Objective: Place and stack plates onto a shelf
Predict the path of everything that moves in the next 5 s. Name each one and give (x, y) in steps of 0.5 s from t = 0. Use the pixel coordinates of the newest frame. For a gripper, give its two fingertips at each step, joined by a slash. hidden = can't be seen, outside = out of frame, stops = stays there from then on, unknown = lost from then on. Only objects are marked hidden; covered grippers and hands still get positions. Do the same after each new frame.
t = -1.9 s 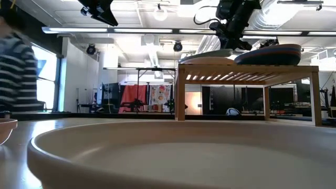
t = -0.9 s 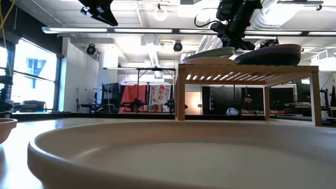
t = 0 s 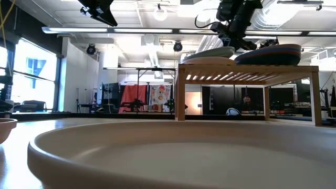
robot's right gripper: (224, 60)/(224, 60) (226, 61)/(226, 61) (225, 61)/(225, 61) (226, 61)/(226, 61) (225, 62)/(225, 62) (222, 65)/(223, 65) (218, 62)/(225, 65) (211, 45)/(216, 49) (196, 25)/(201, 32) (192, 7)/(199, 16) outside

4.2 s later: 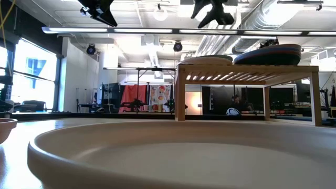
robot's left gripper: (115, 26)/(117, 26) (115, 26)/(117, 26) (115, 25)/(118, 25) (114, 34)/(116, 33) (85, 52)/(83, 49) (65, 73)/(60, 70) (56, 75)/(50, 72) (39, 69)/(32, 64) (1, 81)/outside outside outside
robot's right gripper: (193, 19)/(198, 27) outside/(201, 8) outside outside outside/(205, 4) (194, 4)/(203, 13) (195, 17)/(203, 24) (199, 21)/(206, 27) (203, 22)/(209, 28) stops

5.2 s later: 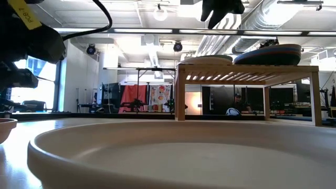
salmon pink plate: (4, 130) (4, 130) (8, 132) (19, 91) (63, 72) (94, 58) (109, 46) (119, 41) (120, 45) (121, 51) (122, 52)
robot's left gripper: outside outside outside outside (62, 75)/(62, 75) (97, 56)/(97, 56) (110, 44)/(110, 44) (111, 42)/(111, 42) (111, 46)/(111, 46) (113, 54)/(113, 54) (111, 56)/(111, 56)
robot's right gripper: (204, 23)/(209, 28) (204, 22)/(209, 28) (204, 22)/(209, 28) (202, 22)/(208, 28) (192, 16)/(199, 23) (170, 4)/(177, 12) outside outside outside/(164, 1) (155, 25)/(163, 33) (158, 34)/(166, 40)

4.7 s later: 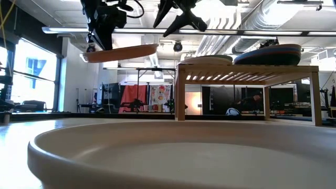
salmon pink plate: (120, 54) (123, 52) (127, 50) (129, 48) (132, 45) (138, 41) (143, 38) (160, 32) (185, 26) (197, 30) (202, 46)
robot's left gripper: (111, 56)/(111, 56) (111, 56)/(111, 56) (116, 54)/(116, 54) (120, 52)/(120, 52) (119, 52)/(120, 52) (119, 51)/(121, 48) (118, 35)/(119, 32) (116, 30)/(117, 26) (116, 30)/(117, 27) (118, 34)/(119, 31) (121, 35)/(122, 33)
robot's right gripper: (155, 29)/(163, 36) (158, 38)/(167, 44) (159, 42)/(166, 47) (162, 44)/(164, 45) (163, 45)/(163, 45) (167, 47)/(167, 47) (172, 47)/(172, 47) (188, 34)/(188, 34) (204, 29)/(204, 29) (212, 38)/(212, 38) (215, 52)/(215, 52)

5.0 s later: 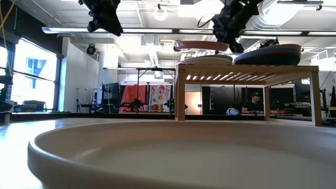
salmon pink plate: (202, 46) (204, 51) (206, 57) stops
robot's left gripper: (121, 35)/(122, 33) (120, 37)/(122, 35) (119, 37)/(122, 35) (119, 37)/(122, 35) (119, 37)/(122, 35) (119, 37)/(122, 35) (112, 39)/(114, 36) (109, 37)/(110, 34) (109, 35)/(110, 31) stops
robot's right gripper: (215, 52)/(215, 52) (219, 57)/(219, 57) (220, 58)/(220, 58) (220, 58)/(220, 58) (217, 58)/(221, 60) (212, 50)/(215, 54) (197, 32)/(200, 36) (196, 15)/(201, 20) outside/(217, 2) (238, 18)/(244, 26) (241, 66)/(247, 71)

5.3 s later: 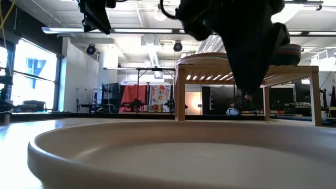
beige plate: (198, 160) (195, 160) (191, 161) (194, 159) (225, 146) (236, 119) (203, 55) (192, 23) (199, 28) (203, 37) (205, 44)
robot's left gripper: (109, 34)/(110, 31) (109, 34)/(110, 31) (109, 34)/(110, 31) (109, 34)/(110, 31) (109, 34)/(110, 31) (109, 34)/(110, 31) (110, 34)/(111, 30) (110, 34)/(111, 30) (110, 35)/(111, 32) (110, 40)/(111, 38) (109, 42)/(111, 40)
robot's right gripper: (244, 92)/(250, 94) (250, 137)/(256, 135) (256, 142)/(257, 141) (260, 141)/(260, 141) (258, 115)/(258, 115) (250, 83)/(250, 83) (229, 35)/(229, 35) (216, 15)/(216, 15) (221, 22)/(221, 22) (223, 34)/(223, 34) (222, 48)/(222, 48)

